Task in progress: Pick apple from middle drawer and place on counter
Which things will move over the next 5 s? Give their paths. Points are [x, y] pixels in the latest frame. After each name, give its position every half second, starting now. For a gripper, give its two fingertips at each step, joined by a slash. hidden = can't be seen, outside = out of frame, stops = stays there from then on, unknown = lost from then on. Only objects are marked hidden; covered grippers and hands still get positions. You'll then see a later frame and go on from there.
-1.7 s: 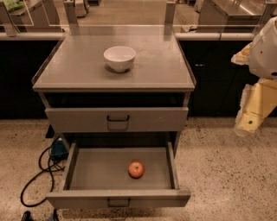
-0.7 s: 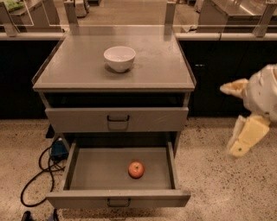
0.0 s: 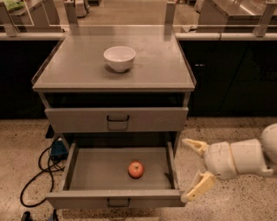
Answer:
robot gripper: [184, 199]/[182, 141] [157, 207]/[161, 155] [146, 206]/[154, 158] [145, 197]/[156, 153] [147, 183]/[167, 144] [147, 174]/[174, 137] [136, 174]/[164, 135] [123, 172]/[152, 133] [114, 169]/[143, 137] [109, 169]/[137, 142] [109, 173]/[134, 148]

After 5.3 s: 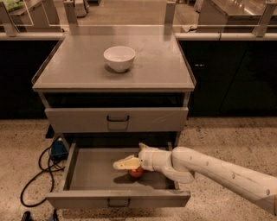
robot gripper: [114, 165]/[140, 144] [109, 160]/[140, 140] [110, 161]/[142, 141] [124, 152]/[155, 142] [129, 152]/[159, 145] [131, 156]/[159, 150] [133, 161]/[159, 155] [130, 174]/[156, 164] [127, 175]/[152, 163] [123, 177]/[148, 163] [122, 177]/[148, 163]

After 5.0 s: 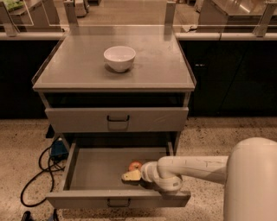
red apple: [136, 170] [136, 169] [138, 168] [137, 169] [135, 169] [136, 158] [139, 153] [159, 134] [173, 124] [185, 119] [208, 107]
robot gripper: [122, 177]/[148, 163] [126, 175]/[147, 164] [129, 173]/[145, 165] [128, 174]/[145, 166] [125, 174]/[143, 166] [125, 163]/[147, 154] [128, 158]/[151, 149] [146, 138]/[173, 131] [159, 128]/[188, 123] [170, 122]/[200, 118] [192, 109]/[222, 108]

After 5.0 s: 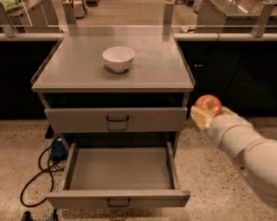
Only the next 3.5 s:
red apple: [208, 107] [221, 81] [220, 57] [189, 51] [160, 51] stops
robot gripper: [192, 109]/[222, 108] [206, 84]/[232, 81] [206, 61]/[229, 56] [178, 56]/[196, 49] [152, 56]/[164, 47] stops

